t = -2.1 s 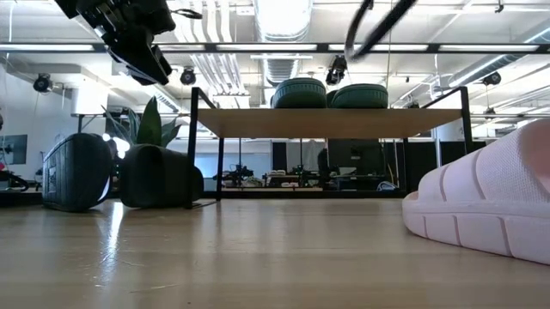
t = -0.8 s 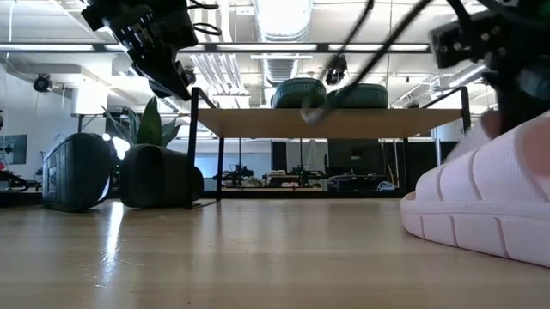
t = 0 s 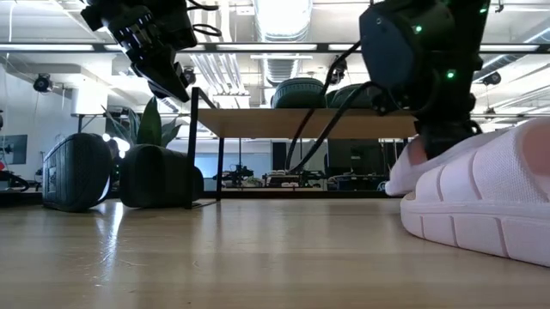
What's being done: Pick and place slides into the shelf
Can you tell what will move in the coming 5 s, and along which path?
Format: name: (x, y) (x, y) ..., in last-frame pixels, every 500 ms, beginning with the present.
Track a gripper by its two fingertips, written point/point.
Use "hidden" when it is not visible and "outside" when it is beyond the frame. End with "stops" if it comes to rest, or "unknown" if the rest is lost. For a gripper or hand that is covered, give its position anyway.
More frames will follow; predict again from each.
pink slide: (460, 166) (434, 185) (434, 188) stops
robot's right gripper: (430, 159)/(430, 158) (424, 169)/(421, 156) (433, 161)/(432, 150) (473, 121)/(485, 122) (514, 151)/(514, 151) (504, 195)/(504, 195) (462, 194)/(462, 194) (471, 183)/(471, 183) (516, 81)/(517, 81) outside (548, 148)/(508, 130)

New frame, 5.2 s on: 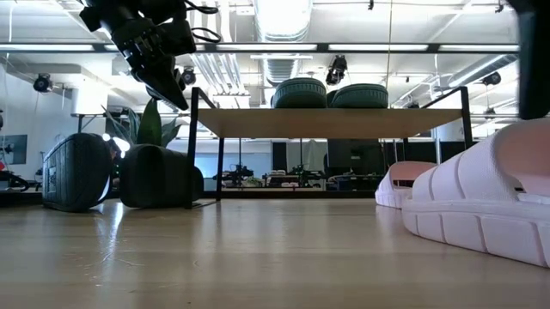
pink slide: (507, 201) (505, 201) (453, 161) (390, 180) (380, 194) (384, 181) (407, 163) (419, 195) (419, 196) (397, 194) (363, 192)
robot's right gripper: outside/(530, 119) (511, 184)/(484, 160) (384, 134)/(384, 133) (355, 166)/(355, 165) (358, 170)/(357, 169) (361, 167)/(360, 150) (370, 97)/(383, 92) (429, 98)/(442, 98) outside (533, 206)/(533, 206) (419, 198)/(419, 197)

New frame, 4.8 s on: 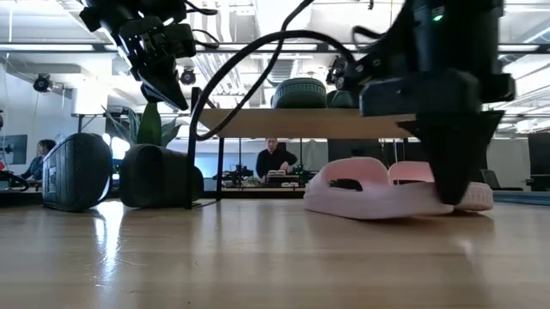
pink slide: (374, 192) (346, 191) (346, 191) (348, 191) (361, 191) (375, 191) (379, 191) stops
robot's left gripper: (187, 106)/(187, 106) (186, 108)/(186, 108) (185, 108)/(185, 108) (182, 112)/(182, 112) (181, 113)/(181, 113) (179, 116)/(179, 116) (179, 116)/(179, 116) (182, 115)/(182, 115) (175, 107)/(175, 107) (169, 116)/(169, 116) (167, 118)/(167, 118)
robot's right gripper: (453, 201)/(453, 201) (392, 187)/(392, 187) (289, 164)/(289, 164) (282, 190)/(282, 190) (330, 197)/(330, 197) (341, 191)/(341, 191) (353, 188)/(353, 188) (307, 150)/(307, 150) (369, 127)/(370, 127) (415, 180)/(415, 180) (385, 190)/(385, 190)

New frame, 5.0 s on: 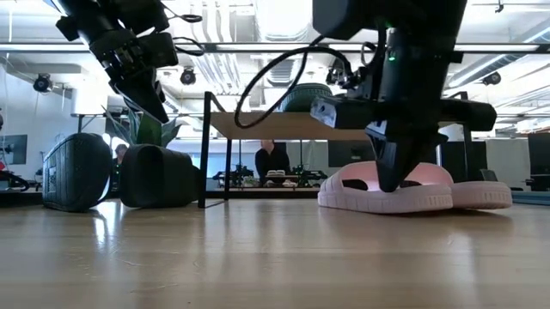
pink slide: (383, 191) (383, 191) (383, 191) (382, 191) (380, 191) (373, 191) (362, 191) stops
robot's left gripper: (167, 118)/(167, 118) (167, 118)/(167, 118) (167, 119)/(167, 119) (168, 118)/(168, 118) (167, 119)/(167, 119) (166, 120)/(166, 120) (160, 122)/(160, 122) (161, 122)/(161, 122) (163, 120)/(163, 120) (154, 82)/(154, 82) (108, 125)/(108, 125)
robot's right gripper: (385, 190)/(385, 190) (327, 193)/(327, 193) (391, 174)/(391, 174) (420, 203)/(420, 203) (410, 205)/(410, 205) (368, 202)/(368, 202) (374, 194)/(374, 194) (363, 185)/(364, 185) (319, 171)/(319, 171) (292, 151)/(292, 151) (277, 136)/(277, 136)

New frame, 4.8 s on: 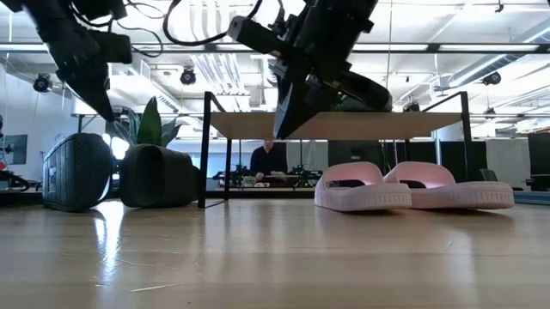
black slide: (77, 173) (77, 173) (68, 166) (46, 189) (46, 192) (47, 192) (67, 184) (163, 147) (225, 146) (224, 175) (227, 188)
robot's left gripper: (113, 118)/(113, 118) (89, 146)/(89, 146) (83, 146)/(83, 146) (61, 82)/(61, 82) (32, 121)/(32, 121) (48, 142)/(46, 126) (66, 137)/(70, 118) (188, 90)/(188, 90) (228, 115)/(232, 102) (224, 144)/(237, 111) (188, 167)/(204, 129)
robot's right gripper: (279, 136)/(279, 136) (277, 136)/(277, 136) (277, 137)/(277, 137) (279, 138)/(279, 138) (287, 137)/(288, 137) (281, 133)/(311, 144) (287, 128)/(322, 143) (369, 95)/(404, 105) (384, 88)/(418, 97) stops

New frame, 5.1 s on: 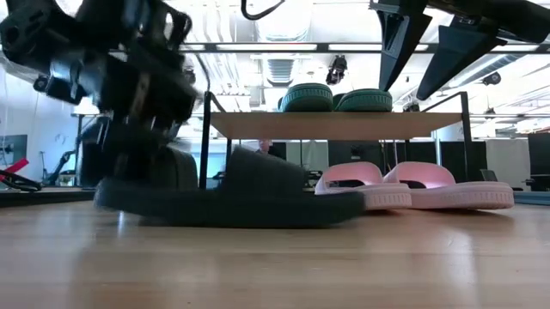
black slide: (235, 196) (238, 196) (239, 197) (239, 197) (239, 197) (217, 198) (202, 199) (201, 200) (254, 197) (257, 197) (241, 197)
robot's left gripper: (188, 136)/(199, 93) (141, 140)/(142, 113) (142, 172)/(142, 171) (147, 193)/(147, 192) (144, 191)/(145, 190) (156, 175)/(157, 173) (145, 192)/(146, 191) (148, 220)/(148, 219) (202, 206)/(202, 204) (166, 173)/(166, 172) (144, 75)/(144, 73)
robot's right gripper: (385, 91)/(417, 98) (388, 90)/(420, 98) (336, 82)/(371, 101) (319, 108)/(355, 128) (282, 141)/(315, 166) (267, 148)/(295, 167) (277, 158)/(304, 173) (279, 159)/(306, 174) (295, 155)/(322, 167) (318, 135)/(344, 147) (326, 166)/(352, 175)

